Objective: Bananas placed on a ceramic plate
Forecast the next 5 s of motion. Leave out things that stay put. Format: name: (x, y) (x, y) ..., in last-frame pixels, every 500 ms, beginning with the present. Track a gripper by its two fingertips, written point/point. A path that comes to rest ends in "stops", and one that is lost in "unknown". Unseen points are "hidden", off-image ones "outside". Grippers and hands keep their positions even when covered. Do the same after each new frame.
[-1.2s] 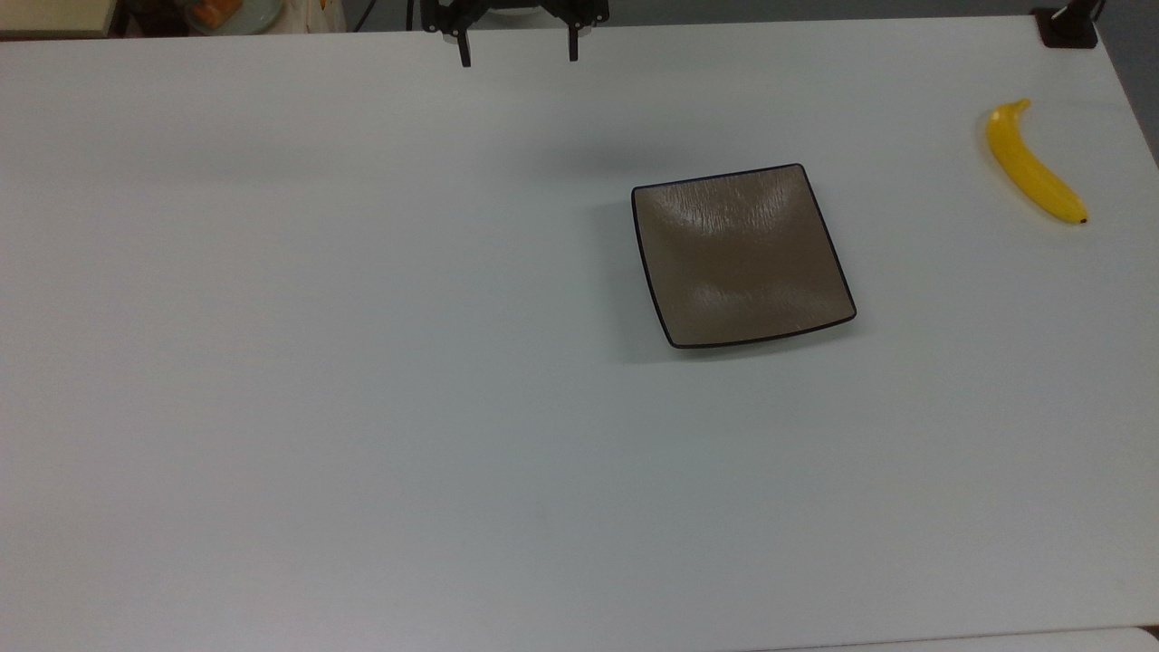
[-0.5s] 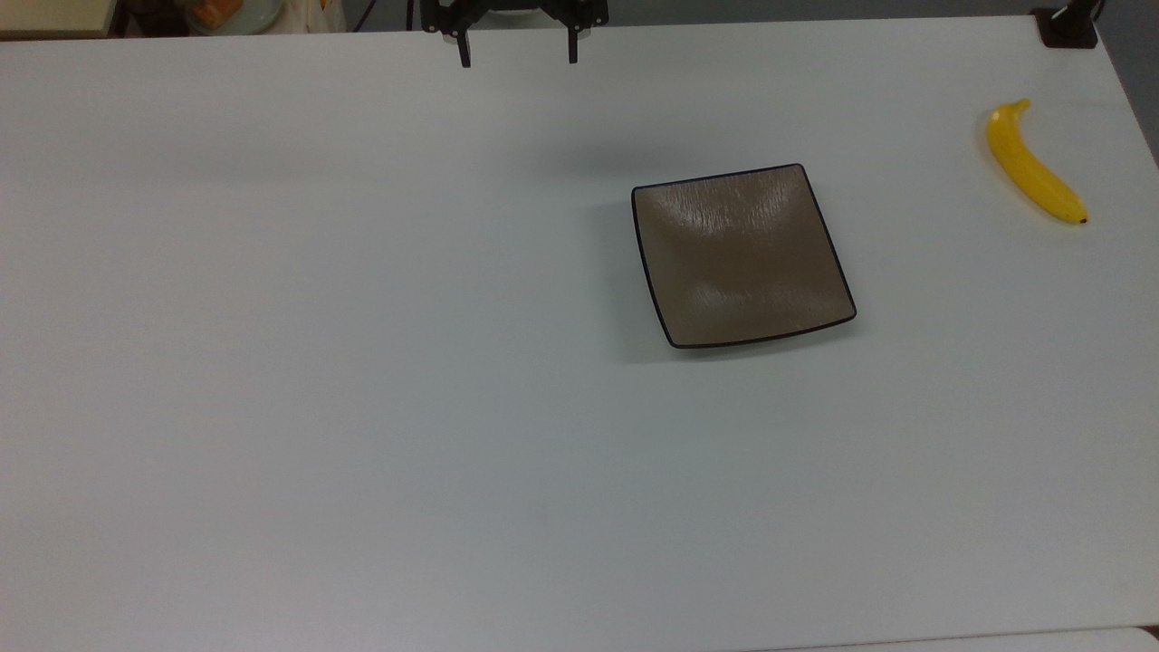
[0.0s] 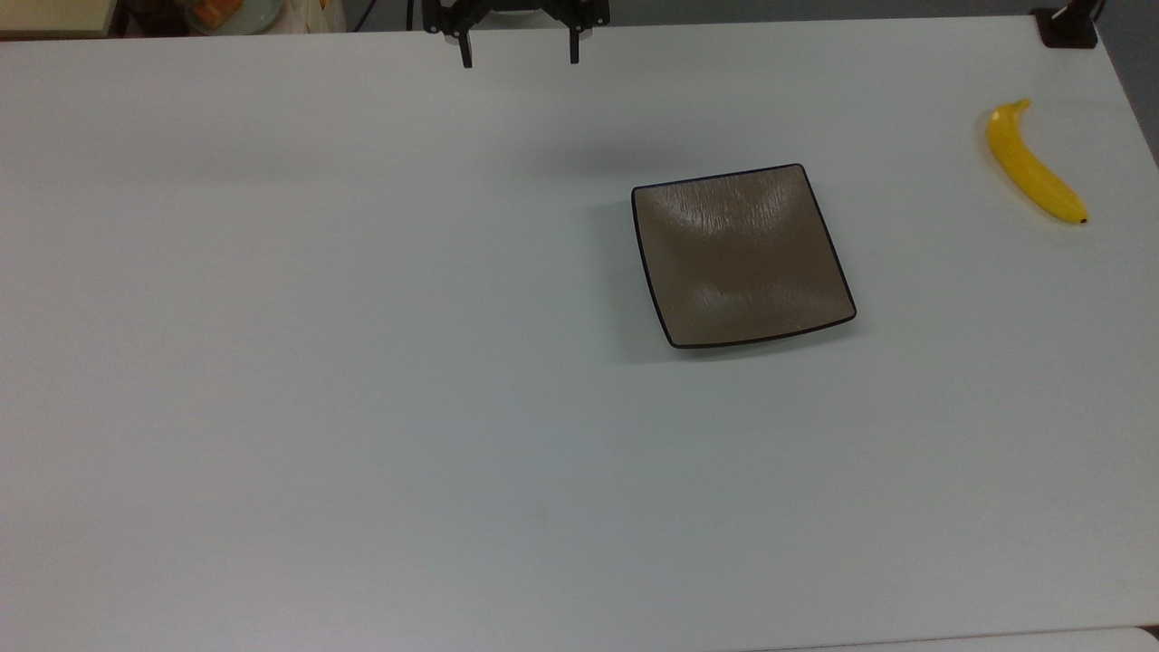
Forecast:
yellow banana: (1029, 167) (1029, 167) (1029, 167) (1029, 167) (1029, 167) (1029, 167) (1029, 167) (1029, 167) (1026, 170) (1036, 172) (1005, 167)
gripper: (474, 61)/(570, 57) (479, 63)/(575, 59) (590, 68)/(683, 51) (761, 70)/(851, 41) (901, 112)/(979, 79) (947, 115)/(1020, 82) (969, 140)/(1039, 114) (979, 166)/(1045, 143) (998, 168)/(1037, 153) (1008, 175)/(1030, 167) (996, 179)/(1017, 169)

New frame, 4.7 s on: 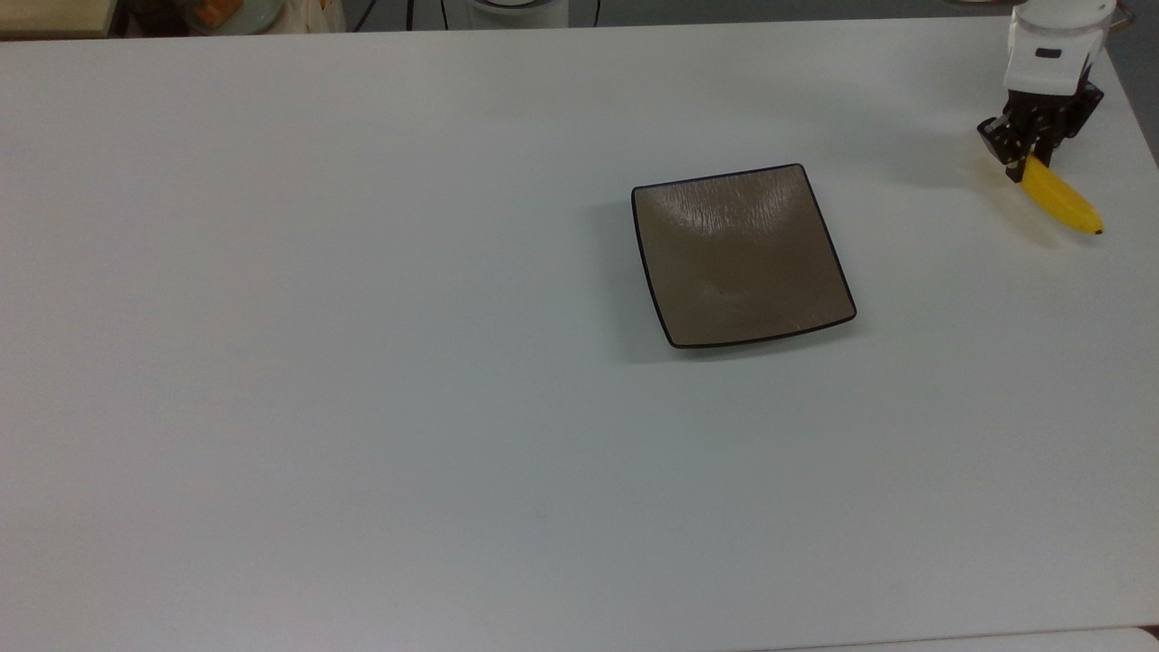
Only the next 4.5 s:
yellow banana: (1041, 172) (988, 165) (926, 174) (836, 229) (748, 260) (734, 262) (746, 261) stops
gripper: (1017, 176)/(1038, 168) (980, 176)/(1001, 166) (903, 174)/(925, 164) (809, 228)/(833, 221) (757, 248)/(793, 238) (718, 238)/(791, 219) (593, 145)/(673, 130) (474, 96)/(567, 92) (439, 60)/(533, 58) (452, 73)/(545, 69)

